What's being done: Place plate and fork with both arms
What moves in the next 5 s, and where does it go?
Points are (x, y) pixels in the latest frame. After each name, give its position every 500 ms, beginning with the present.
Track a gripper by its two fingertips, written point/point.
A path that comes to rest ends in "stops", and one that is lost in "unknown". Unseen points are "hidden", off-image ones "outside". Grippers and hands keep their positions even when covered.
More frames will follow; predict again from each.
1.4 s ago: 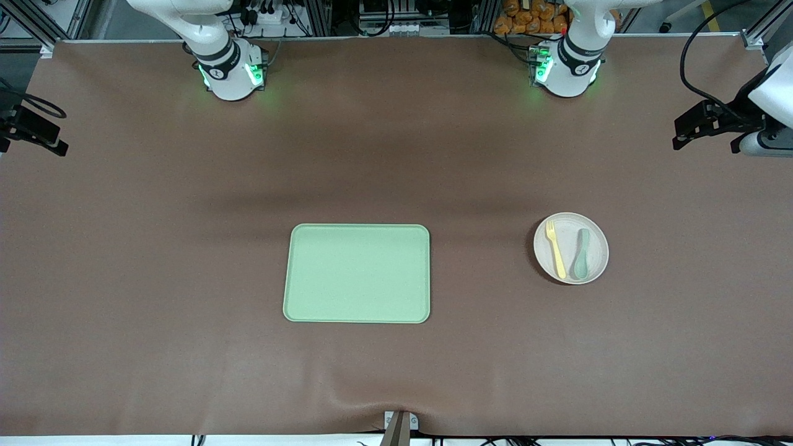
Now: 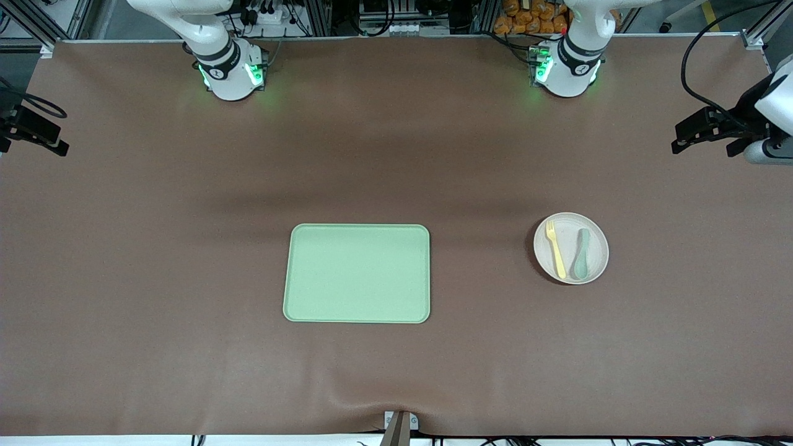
robot's left gripper: (675, 150)/(725, 152) (674, 154)/(723, 155) (665, 165)/(713, 167) (654, 177)/(699, 178) (637, 194)/(679, 194) (625, 218)/(662, 218) (612, 238)/(646, 240) (601, 248)/(626, 248) (599, 248)/(613, 249) stops

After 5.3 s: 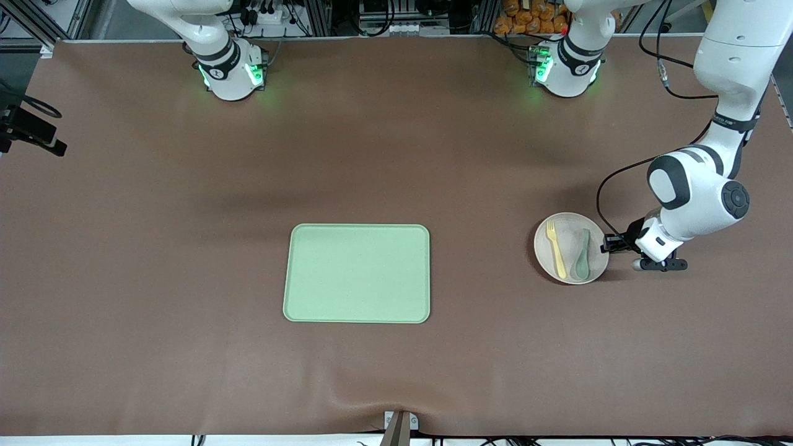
round beige plate: (571, 248) (572, 251) (572, 253) (555, 259) (524, 266) (459, 270) (417, 267) (386, 267) (383, 272) stops
yellow fork: (555, 250) (559, 251) (561, 254) (544, 260) (512, 266) (448, 271) (407, 268) (376, 267) (373, 273) stops
pale green spoon: (582, 254) (585, 256) (585, 258) (568, 265) (537, 273) (473, 277) (430, 274) (398, 273) (396, 278) stops
robot's left gripper: (602, 251)/(608, 251) (604, 252)/(606, 252) (605, 253)/(606, 253) (597, 261)/(599, 261) (566, 271)/(567, 271) (484, 270)/(486, 270) (429, 259)/(431, 259) (418, 267)/(419, 267) (415, 272)/(416, 272) (410, 275)/(421, 276) (422, 276)/(457, 279)
robot's right gripper: (11, 148)/(63, 151) (11, 148)/(63, 151) (11, 148)/(63, 151) (11, 148)/(63, 151) (11, 148)/(63, 151) (11, 148)/(63, 151) (10, 148)/(62, 151) (9, 148)/(61, 152) (29, 164)/(77, 167) (53, 183)/(99, 187) (107, 211)/(150, 209)

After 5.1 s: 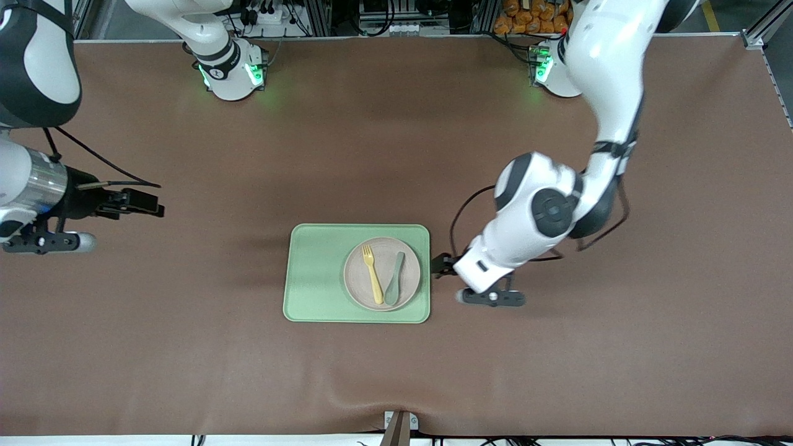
robot's left gripper: (438, 274)/(475, 278) (575, 251)/(620, 248) (683, 197)/(734, 194) (682, 175)/(733, 173) (684, 155)/(737, 155) (682, 155)/(735, 155) (679, 156)/(732, 155) (675, 159)/(726, 159) (677, 158)/(729, 159) (678, 158)/(730, 159) (677, 165)/(729, 166)
robot's right gripper: (120, 214)/(161, 212) (187, 246)/(228, 240) (255, 278)/(295, 272) (320, 288)/(356, 282) (337, 285)/(368, 278) (351, 276)/(377, 269) (359, 271)/(381, 265) (365, 270)/(381, 266) (368, 269)/(378, 267) (371, 269)/(376, 268) (361, 272)/(366, 271)

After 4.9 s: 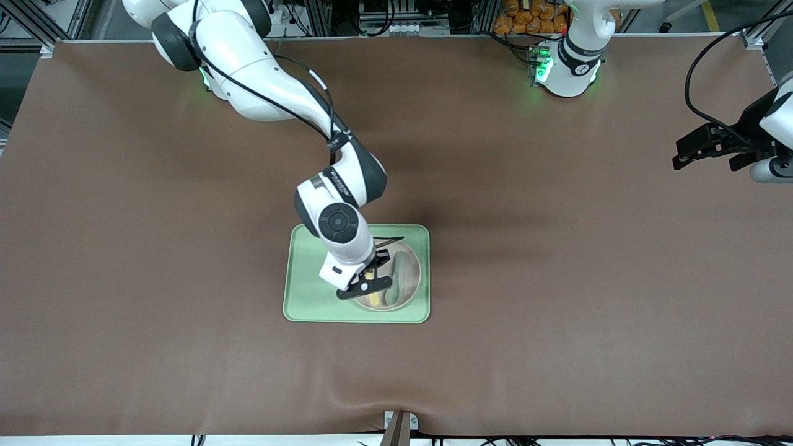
yellow fork: (369, 276) (342, 281) (322, 283) stops
robot's right gripper: (365, 271)/(370, 269) (328, 278)/(333, 277) (316, 277)/(321, 276) (314, 272)/(323, 272) (300, 272)/(326, 272) (234, 263)/(271, 267) (153, 227)/(192, 231) (84, 175)/(130, 177) (44, 135)/(91, 134) (16, 146)/(68, 145) (8, 147)/(63, 145)

